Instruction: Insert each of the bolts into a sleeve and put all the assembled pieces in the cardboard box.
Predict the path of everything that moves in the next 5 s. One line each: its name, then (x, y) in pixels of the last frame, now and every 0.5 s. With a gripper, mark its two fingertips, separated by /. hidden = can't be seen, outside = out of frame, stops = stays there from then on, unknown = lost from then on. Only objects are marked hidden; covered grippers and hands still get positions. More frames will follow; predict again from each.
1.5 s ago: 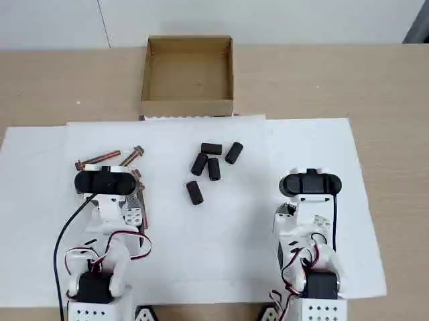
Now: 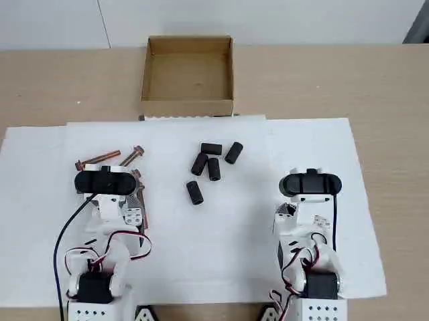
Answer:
left gripper: (119, 175)/(125, 175) (121, 175)/(129, 173) (123, 174)/(133, 172) (125, 173)/(137, 170) (121, 173)/(137, 170) (84, 165)/(97, 162) (68, 163)/(80, 161) (75, 162)/(88, 160) (85, 175)/(99, 173) (87, 178)/(100, 175) (92, 188)/(104, 185)
right gripper: (300, 186)/(294, 187) (300, 186)/(294, 187) (300, 186)/(294, 187) (300, 186)/(294, 187) (300, 186)/(294, 187) (300, 186)/(294, 187) (300, 186)/(294, 187) (306, 174)/(300, 175) (300, 152)/(292, 153) (245, 136)/(231, 134) (237, 142)/(219, 138)

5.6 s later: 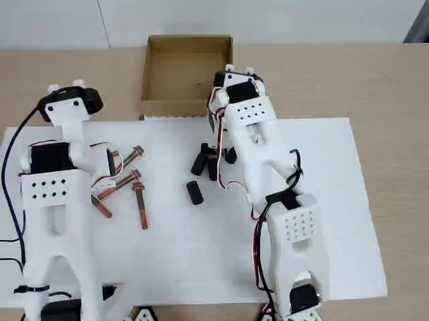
black sleeve: (234, 152) (234, 153) (235, 148) (245, 134) (272, 164) (287, 182) (287, 183) (287, 183) (287, 183) (287, 183) hidden
copper-colored bolt: (125, 163) (125, 163) (125, 163) (125, 163) (125, 163) (125, 163) (125, 163) (125, 163) (125, 163) (128, 167) (141, 159)
left gripper: (91, 188)/(105, 185) (92, 189)/(105, 185) (94, 192)/(107, 188) (97, 190)/(109, 188) (103, 167)/(117, 169) (112, 157)/(126, 161) (123, 164)/(139, 171) (120, 157)/(135, 163) (122, 160)/(137, 167) (127, 161)/(135, 165) (141, 148)/(148, 152)
right gripper: (239, 153)/(221, 150) (240, 154)/(222, 150) (243, 148)/(228, 145) (253, 134)/(238, 132) (279, 162)/(263, 161) (295, 180)/(279, 179) (295, 181)/(278, 181) (295, 181)/(278, 181) (295, 181)/(278, 181) (295, 181)/(278, 181) (307, 173)/(292, 174)

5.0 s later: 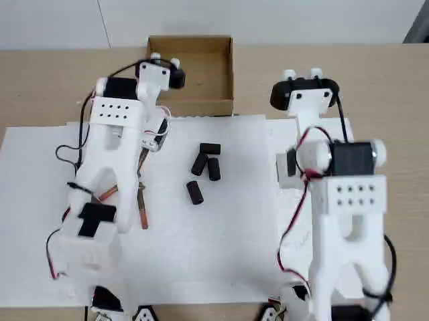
black sleeve: hidden (304, 162) (298, 173) hidden hidden (204, 199) stops
copper-colored bolt: (141, 159) (153, 146) (149, 161) (144, 172) (152, 173) (164, 173) (173, 174) (178, 177) (185, 188) (194, 200) (199, 201)
left gripper: (141, 148)/(148, 152) (150, 136)/(159, 138) (145, 154)/(156, 157) (141, 163)/(154, 164) (146, 164)/(160, 163) (154, 163)/(167, 160) (161, 164)/(174, 161) (166, 167)/(180, 164) (174, 177)/(187, 175) (176, 186)/(189, 185) (165, 179)/(175, 179)
right gripper: (307, 173)/(292, 174) (312, 166)/(295, 168) (296, 174)/(281, 177) (269, 175)/(255, 181) (245, 182)/(232, 190) (221, 192)/(208, 201) (208, 195)/(196, 206) (206, 194)/(193, 206) (206, 194)/(193, 206) stops

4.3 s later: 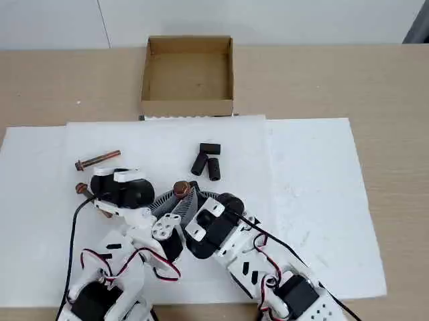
black sleeve: (199, 201) (201, 200) (203, 199) (207, 193) (221, 165) (235, 137) (217, 80) (202, 59) hidden hidden hidden
copper-colored bolt: (192, 200) (197, 200) (203, 201) (207, 201) hidden hidden (214, 70) hidden hidden hidden (212, 89)
left gripper: (181, 189)/(194, 188) (170, 182)/(180, 182) (158, 174)/(167, 175) (147, 169)/(154, 171) (139, 173)/(145, 174) (130, 176)/(137, 177) stops
right gripper: (206, 195)/(193, 207) (208, 194)/(195, 206) (210, 194)/(197, 206) (215, 189)/(202, 200) (228, 163)/(215, 171) (242, 136)/(228, 142) (225, 80)/(212, 84) (209, 59)/(197, 64) (213, 70)/(199, 75) (220, 76)/(205, 80) (227, 86)/(212, 90)

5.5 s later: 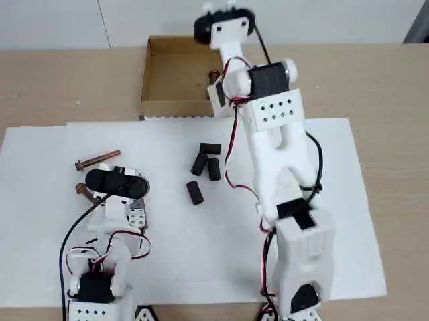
left gripper: (129, 177)/(135, 178) (129, 177)/(135, 178) (129, 177)/(135, 178) (129, 177)/(135, 178) (129, 177)/(135, 178) (129, 177)/(135, 178) (129, 177)/(135, 178) (128, 176)/(136, 176) (122, 174)/(135, 172) (114, 184)/(129, 180) (111, 199)/(126, 195)
right gripper: (237, 98)/(221, 100) (228, 144)/(210, 145) (222, 165)/(205, 167) (221, 167)/(204, 170) (221, 169)/(205, 171) (222, 169)/(207, 172) (219, 157)/(204, 160) (234, 133)/(220, 136) (288, 175)/(273, 174) (293, 205)/(277, 203) (294, 211)/(279, 209)

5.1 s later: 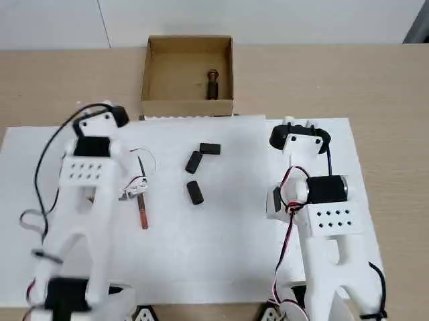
black sleeve: hidden hidden hidden hidden hidden (292, 193) (294, 198) (269, 183) (234, 189) hidden hidden
copper-colored bolt: (141, 205) (141, 205) (141, 205) (142, 203) (142, 201) (151, 174) (135, 169) hidden (139, 183) (143, 178) (160, 179)
left gripper: (111, 203)/(126, 199) (123, 199)/(135, 199) (129, 200)/(143, 199) (133, 199)/(145, 197) (137, 197)/(145, 195) (146, 166)/(155, 166) (130, 162)/(141, 164) (129, 173)/(141, 174) (130, 174)/(143, 172) (131, 172)/(143, 167) (148, 173)/(159, 167)
right gripper: (294, 211)/(279, 209) (294, 211)/(279, 209) (294, 211)/(279, 209) (295, 209)/(280, 208) (297, 206)/(282, 205) (300, 196)/(284, 197) (302, 201)/(286, 201) (278, 185)/(262, 189) (242, 186)/(228, 193) (213, 191)/(201, 201) (197, 199)/(186, 209)

